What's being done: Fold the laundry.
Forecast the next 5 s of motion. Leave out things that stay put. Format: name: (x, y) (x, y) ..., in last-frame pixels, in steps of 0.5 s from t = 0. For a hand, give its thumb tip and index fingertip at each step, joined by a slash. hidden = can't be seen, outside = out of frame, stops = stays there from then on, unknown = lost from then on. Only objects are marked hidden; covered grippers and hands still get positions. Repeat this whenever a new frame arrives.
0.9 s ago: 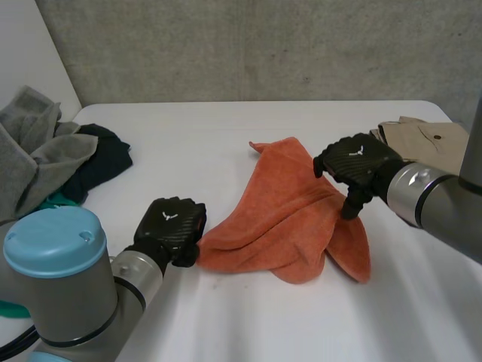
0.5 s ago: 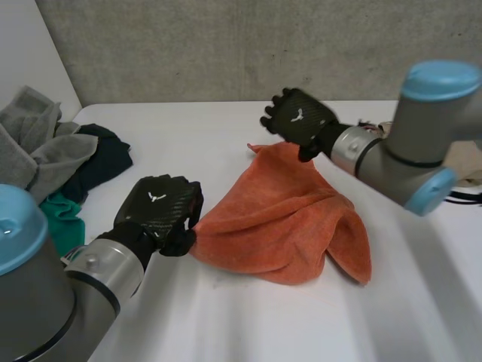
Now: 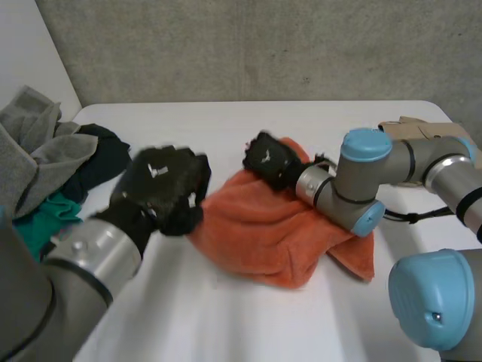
orange towel: (279, 222) (228, 109) (240, 182) (242, 205) (240, 198) (235, 194) (237, 112) (246, 140) (246, 194) (243, 194) (239, 192)
left black-gloved robot hand: (200, 216)/(202, 201) (152, 86)/(154, 69) (150, 234)/(164, 180) (157, 292)/(175, 225) (156, 263)/(167, 224) (133, 191)/(136, 172) outside (137, 206)/(139, 192) (132, 206)/(133, 191) (124, 206)/(125, 191) (118, 203)/(117, 187)
right black-gloved robot hand: (256, 175)/(246, 164) (325, 49)/(310, 29) (314, 181)/(298, 159) (304, 211)/(296, 191) (305, 194)/(302, 175) (333, 169)/(316, 147) (339, 70)/(324, 54) (321, 155)/(299, 118) (318, 230)/(287, 187) (323, 199)/(295, 172) (325, 186)/(298, 166)

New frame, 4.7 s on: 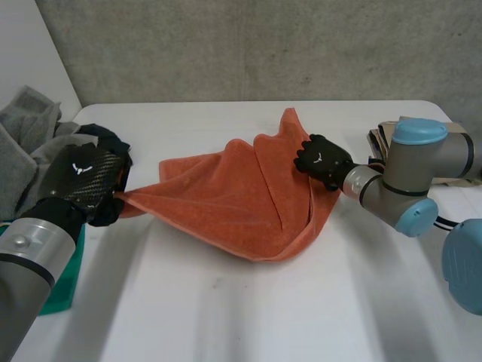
orange towel: (241, 194) (237, 191) (233, 189) (228, 186) (229, 187) (236, 176) (235, 108) (234, 60) (255, 205) (262, 202) (261, 201)
left black-gloved robot hand: (121, 206)/(121, 191) (115, 201)/(114, 185) (109, 196)/(108, 179) (91, 190)/(88, 174) (93, 187)/(89, 172) (87, 185)/(84, 169) outside outside (123, 230)/(125, 215) (120, 215)/(119, 200) (119, 209)/(118, 194)
right black-gloved robot hand: (325, 186)/(298, 166) (325, 186)/(297, 166) (324, 186)/(297, 165) (381, 179)/(343, 139) (333, 218)/(302, 193) (376, 153)/(357, 133) outside outside (346, 245)/(319, 212) (371, 206)/(337, 174) (389, 231)/(363, 198)

